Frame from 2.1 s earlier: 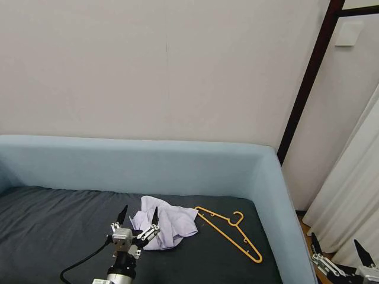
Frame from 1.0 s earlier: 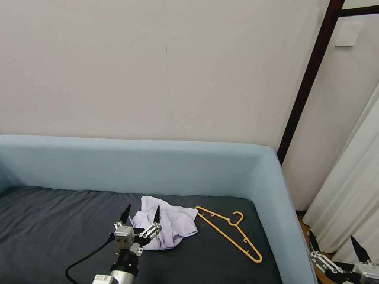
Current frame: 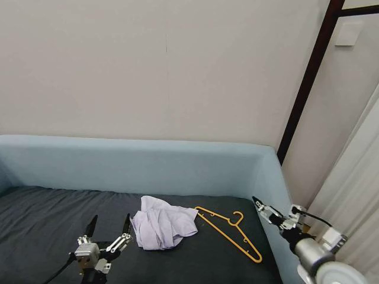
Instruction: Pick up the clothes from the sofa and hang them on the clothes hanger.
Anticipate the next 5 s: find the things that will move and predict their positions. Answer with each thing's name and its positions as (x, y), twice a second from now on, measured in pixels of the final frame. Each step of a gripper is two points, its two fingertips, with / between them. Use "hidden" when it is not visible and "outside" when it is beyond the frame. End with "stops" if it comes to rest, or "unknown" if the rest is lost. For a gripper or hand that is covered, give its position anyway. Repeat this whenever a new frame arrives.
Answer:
lavender shirt: (162, 223) (162, 223) (162, 223) (162, 223) (162, 223) (162, 223) (171, 218) (190, 204) (207, 184) (218, 171) (207, 201)
robot's left gripper: (98, 217)/(128, 215) (75, 226)/(107, 222) (62, 227)/(97, 222) (44, 224)/(83, 218) (49, 226)/(86, 220) (51, 226)/(88, 220) (56, 221)/(91, 216) (81, 214)/(112, 212) (95, 207)/(124, 205) (90, 202)/(118, 199) (86, 201)/(114, 197)
robot's right gripper: (272, 208)/(257, 198) (230, 213)/(216, 206) (210, 211)/(197, 202) (203, 225)/(189, 217) (200, 229)/(191, 225) (194, 226)/(193, 226) (204, 198)/(204, 198) (227, 159)/(227, 159) (252, 124)/(252, 124) (248, 61)/(248, 61) (243, 178)/(243, 178)

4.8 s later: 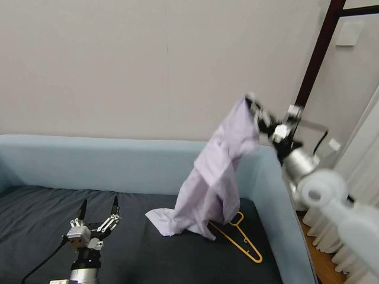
lavender shirt: (210, 180) (203, 231) (207, 232) (206, 232) (205, 232) (205, 232) (205, 232) (205, 231) (206, 230) (205, 222) (213, 206)
robot's left gripper: (87, 202)/(114, 198) (84, 202)/(112, 198) (83, 201)/(111, 197) (83, 201)/(111, 197) (69, 208)/(99, 204) (56, 213)/(90, 208) (53, 215)/(88, 210) (50, 215)/(85, 209) (52, 215)/(87, 209) (68, 209)/(99, 205) (97, 200)/(124, 198)
robot's right gripper: (248, 97)/(248, 97) (240, 211)/(240, 211) (260, 240)/(257, 241) (268, 229)/(252, 232) (236, 213)/(217, 219) (224, 205)/(209, 214) (216, 207)/(203, 214) (217, 208)/(212, 211) (221, 211)/(221, 211) (225, 179)/(225, 180) (234, 146)/(234, 146)

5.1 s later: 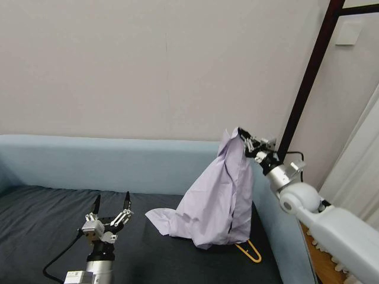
lavender shirt: (215, 203) (230, 165) (193, 166) (185, 201) (184, 207) (183, 206) (185, 205) (184, 205) (186, 204) (187, 202) (186, 194)
robot's left gripper: (100, 198)/(126, 195) (96, 190)/(120, 184) (104, 189)/(125, 183) (119, 192)/(139, 190) (135, 188)/(153, 190) (152, 203)/(169, 209) (157, 207)/(173, 214) (151, 199)/(162, 212) (161, 212)/(169, 225) (159, 217)/(163, 222) (153, 196)/(153, 196)
robot's right gripper: (238, 133)/(238, 134) (229, 70)/(228, 70) (197, 52)/(197, 52) (201, 140)/(200, 140) (181, 142)/(181, 142) (182, 140)/(182, 140) (185, 138)/(185, 138) (184, 140)/(184, 140) (187, 138)/(186, 138) (193, 135)/(193, 135) (208, 128)/(208, 128)

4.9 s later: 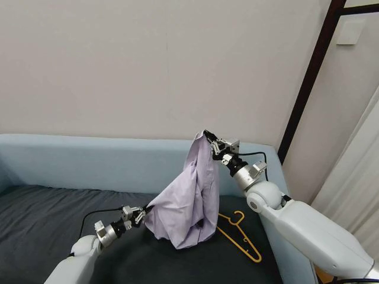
lavender shirt: (188, 200) (180, 172) (180, 200) (181, 217) (181, 216) (180, 215) (179, 214) (179, 214) (179, 214) (180, 213) (181, 205)
robot's left gripper: (154, 205)/(154, 205) (139, 140)/(139, 140) (179, 231)/(179, 231) (173, 260)/(179, 267) (146, 228)/(160, 241) (166, 219)/(179, 224) (169, 222)/(180, 224) (174, 219)/(182, 221) (173, 216)/(179, 217) (172, 215)/(174, 215) (164, 207)/(164, 207)
robot's right gripper: (206, 131)/(206, 132) (216, 105)/(216, 105) (207, 137)/(207, 138) (204, 147)/(204, 147) (208, 144)/(208, 144) (206, 143)/(206, 143) (203, 140)/(203, 140) (204, 141)/(204, 141) (206, 140)/(206, 140) (208, 140)/(208, 140) (216, 138)/(216, 138)

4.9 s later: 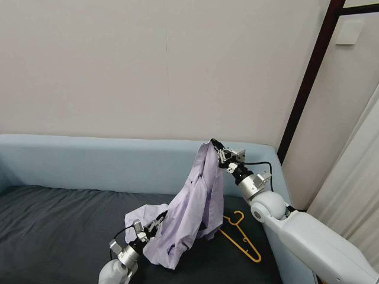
lavender shirt: (181, 213) (182, 174) (187, 171) (192, 168) (195, 164) (188, 177) (180, 184) (175, 192) (178, 223) (173, 229) (170, 231)
robot's left gripper: (166, 213)/(166, 213) (141, 142)/(141, 142) (127, 90)/(127, 90) (141, 126)/(141, 127) (124, 107)/(125, 107) (139, 170)/(139, 170) (95, 129)/(95, 129) (114, 149)/(114, 149) (133, 185)/(133, 185) (121, 181)/(121, 181) (121, 180)/(122, 180)
robot's right gripper: (212, 140)/(212, 141) (239, 125)/(239, 125) (260, 84)/(260, 84) (246, 132)/(246, 132) (259, 104)/(258, 104) (240, 167)/(240, 167) (238, 131)/(238, 131) (229, 150)/(229, 150) (221, 184)/(221, 184) (245, 208)/(236, 207) (259, 229)/(242, 236)

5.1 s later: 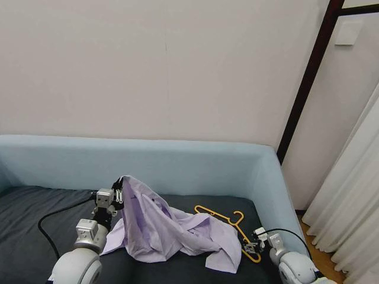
lavender shirt: (170, 231) (168, 229) (168, 229) (169, 229) (168, 227) (169, 226) (169, 225) (171, 225) (175, 224) (174, 223) (174, 221)
orange clothes hanger: (230, 232) (230, 232) (230, 232) (234, 226) (233, 187) (202, 205) (189, 209) (190, 203) (186, 198) (188, 195) (189, 192)
robot's left gripper: (121, 180)/(121, 180) (119, 177)/(119, 177) (119, 176)/(119, 176) (120, 176)/(120, 176) (121, 173)/(121, 173) (122, 170)/(122, 170) (124, 170)/(124, 170) (128, 172)/(129, 172) (144, 179)/(144, 179) (178, 204)/(178, 204) (190, 213)/(190, 213)
robot's right gripper: (260, 232)/(244, 239) (259, 237)/(248, 243) (257, 242)/(250, 246) (255, 244)/(254, 245) (266, 205)/(265, 205) (240, 216)/(239, 217) (229, 220)/(228, 221) (229, 221)/(229, 222) (226, 215)/(225, 215) (224, 206)/(224, 207) (229, 199)/(228, 200)

